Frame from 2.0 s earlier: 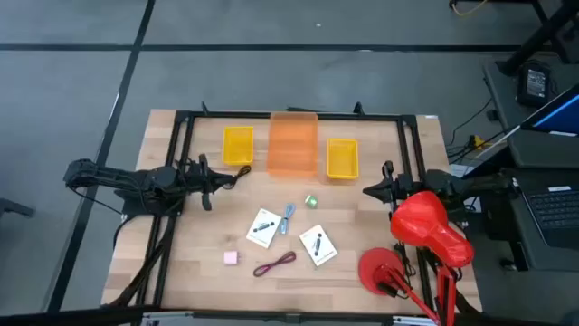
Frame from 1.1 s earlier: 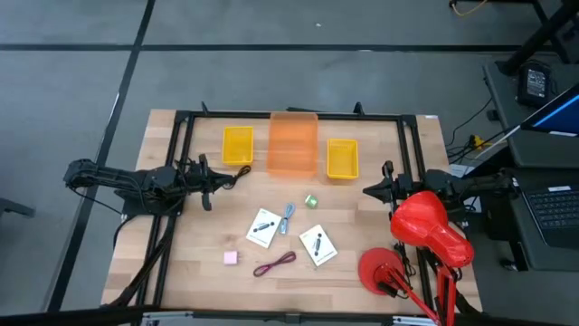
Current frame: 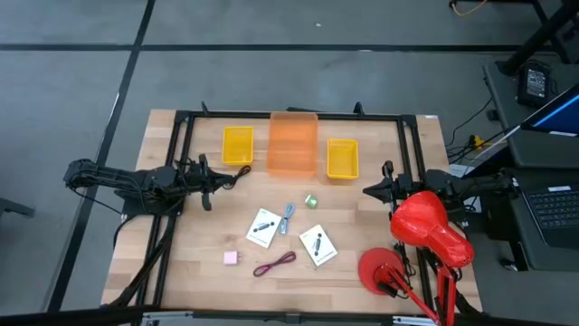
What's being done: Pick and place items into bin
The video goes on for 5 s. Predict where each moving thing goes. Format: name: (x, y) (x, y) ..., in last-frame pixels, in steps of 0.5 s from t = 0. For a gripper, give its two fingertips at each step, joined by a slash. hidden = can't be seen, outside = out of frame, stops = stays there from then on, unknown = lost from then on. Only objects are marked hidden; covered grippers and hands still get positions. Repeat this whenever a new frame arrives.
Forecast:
robot's right gripper: (363, 191)/(363, 191) (363, 191)/(363, 191) (363, 191)/(363, 191) (363, 191)/(363, 191) (363, 191)/(363, 191) (363, 191)/(363, 191) (362, 191)/(362, 191) (358, 180)/(358, 180) (349, 187)/(349, 187) (344, 187)/(344, 187) (343, 186)/(343, 186)

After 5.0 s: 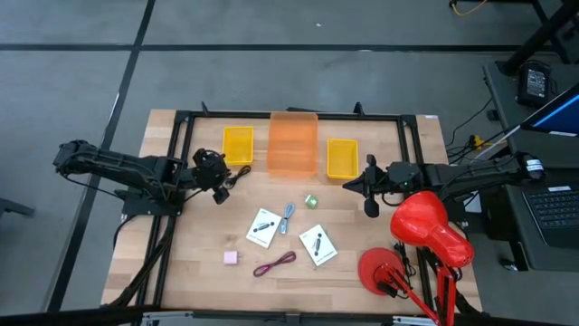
robot's left gripper: (230, 171)/(232, 174) (229, 173)/(234, 182) (229, 178)/(234, 186) (230, 178)/(235, 186) (227, 179)/(232, 187) (226, 183)/(231, 189) (229, 188)/(229, 189) (234, 190)/(234, 191) (234, 184)/(235, 185) (235, 180)/(235, 181) (237, 195)/(237, 197)

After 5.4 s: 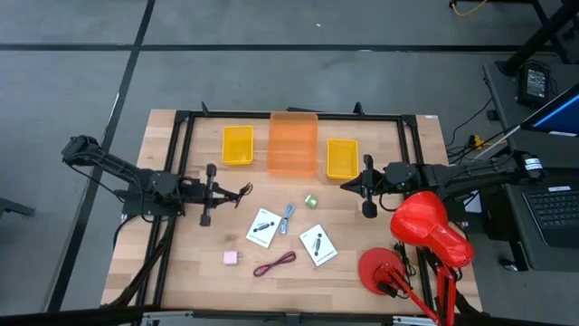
black coiled cable: (243, 193) (242, 173) (232, 149) (235, 132) (236, 124) (236, 130) (236, 135) hidden hidden hidden hidden
robot's left gripper: (238, 196)/(238, 197) (237, 177)/(237, 179) (229, 158)/(230, 159) (230, 142)/(231, 143) (233, 126)/(234, 127) (229, 142)/(230, 143) (231, 148)/(232, 148) (234, 150)/(235, 151) (234, 152)/(235, 153) (234, 151)/(236, 153) (231, 145)/(236, 149)

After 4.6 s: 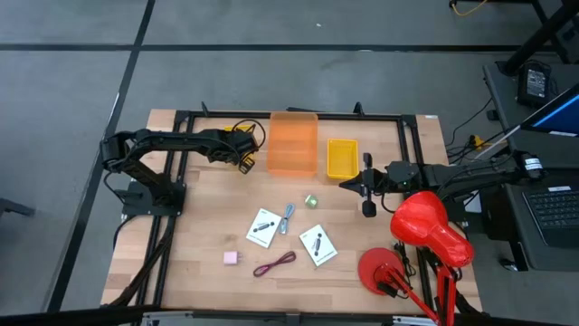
robot's left gripper: (233, 150)/(237, 153) (231, 142)/(235, 145) (239, 138)/(243, 141) (249, 147)/(250, 149) (257, 182)/(257, 183) (253, 195)/(253, 195) (251, 204)/(251, 204) (251, 205)/(251, 205) (247, 210)/(247, 210) (249, 221)/(249, 221) (253, 223)/(253, 223)
robot's right gripper: (339, 185)/(339, 185) (339, 185)/(339, 185) (339, 185)/(339, 185) (339, 185)/(339, 185) (339, 185)/(339, 185) (333, 187)/(333, 187) (320, 190)/(320, 190) (310, 204)/(310, 204) (287, 214)/(287, 214) (280, 222)/(280, 222) (281, 230)/(281, 230)

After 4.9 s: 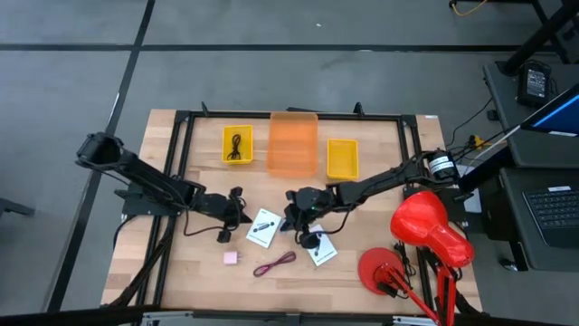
robot's right gripper: (281, 230)/(281, 230) (282, 230)/(282, 230) (282, 230)/(282, 230) (282, 230)/(282, 230) (286, 231)/(286, 231) (285, 236)/(285, 236) (281, 238)/(281, 238) (276, 240)/(276, 240) (271, 238)/(271, 238) (268, 234)/(268, 234) (260, 225)/(260, 225)

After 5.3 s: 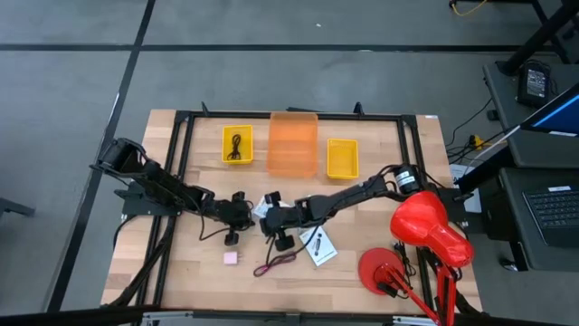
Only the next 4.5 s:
white adapter box: (270, 212) (271, 210) (272, 210) (272, 211) (272, 211) (273, 213) (273, 215) (275, 216) (278, 216) (261, 229)
robot's left gripper: (254, 225)/(254, 225) (257, 222)/(257, 222) (260, 222)/(260, 222) (260, 219)/(260, 219) (260, 219)/(260, 219) (256, 219)/(256, 219) (260, 221)/(260, 221) (261, 219)/(261, 219) (265, 218)/(265, 218) (266, 214)/(266, 214)
robot's right gripper: (263, 222)/(263, 222) (267, 212)/(267, 212) (275, 196)/(275, 196) (281, 194)/(281, 194) (281, 199)/(281, 199) (280, 211)/(280, 211) (281, 210)/(281, 210) (280, 211)/(280, 211) (280, 215)/(280, 215) (273, 220)/(273, 220)

